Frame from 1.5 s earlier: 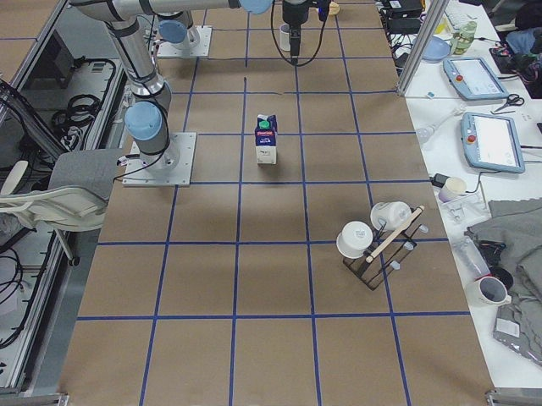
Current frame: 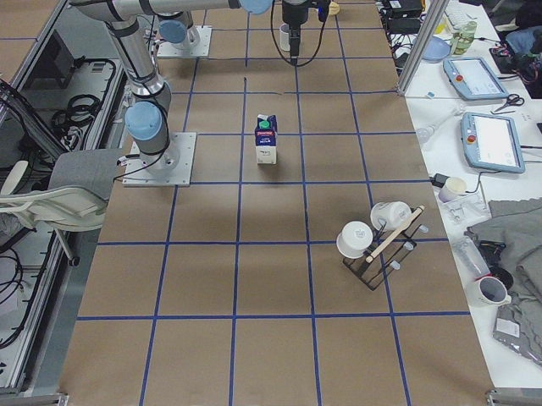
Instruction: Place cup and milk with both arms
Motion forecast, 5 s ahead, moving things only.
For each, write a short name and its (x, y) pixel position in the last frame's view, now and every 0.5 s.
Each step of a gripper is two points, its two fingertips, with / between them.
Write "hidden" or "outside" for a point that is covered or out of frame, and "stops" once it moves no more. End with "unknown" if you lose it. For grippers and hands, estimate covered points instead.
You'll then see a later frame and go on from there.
blue and white milk carton: (266, 140) (266, 140) (266, 140) (266, 140) (266, 140) (266, 140) (266, 140) (266, 140) (267, 140) (270, 130) (274, 119)
white cup: (289, 38) (289, 38) (289, 38) (289, 38) (289, 38) hidden (289, 38) (289, 38) (289, 38) (290, 46) (291, 54)
robot's left gripper: outside outside outside outside outside outside/(288, 4) (285, 14)/(286, 24) (285, 23)/(286, 30) (287, 29)/(287, 32) (289, 29)/(289, 30) (295, 34)/(296, 34)
robot's right gripper: (294, 48)/(294, 64) (294, 48)/(294, 64) (294, 48)/(293, 64) (293, 48)/(293, 64) (292, 61)/(294, 77) (282, 90)/(286, 108) (268, 111)/(269, 130) (263, 119)/(262, 137) (262, 128)/(262, 138) (268, 126)/(268, 134) (273, 115)/(273, 123)

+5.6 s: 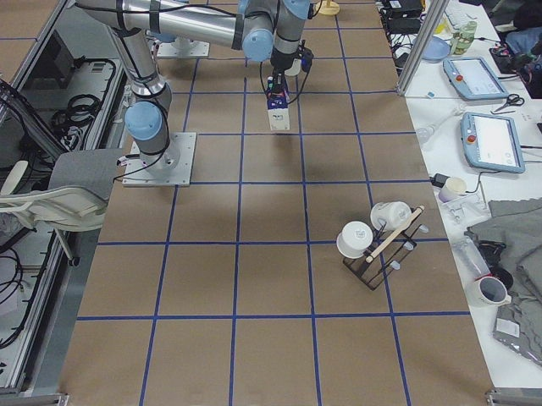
blue and white milk carton: (278, 107) (279, 99) (282, 96) (291, 94) (298, 90) stops
white cup: (292, 63) (298, 69) (300, 76) (300, 80) hidden (301, 79) (301, 79) hidden hidden hidden hidden
robot's left gripper: (289, 52)/(290, 53) (298, 57)/(298, 57) (298, 66)/(298, 67) (298, 72)/(298, 73) (301, 55)/(303, 63) (305, 21)/(306, 30) outside/(304, 7) outside outside stops
robot's right gripper: (273, 91)/(273, 98) (274, 81)/(274, 88) (275, 80)/(275, 87) (289, 78)/(289, 85) (294, 73)/(293, 80) (292, 70)/(292, 77) (293, 71)/(293, 78) (294, 71)/(293, 81) (300, 53)/(300, 66) (298, 44)/(300, 59) (293, 52)/(297, 68)

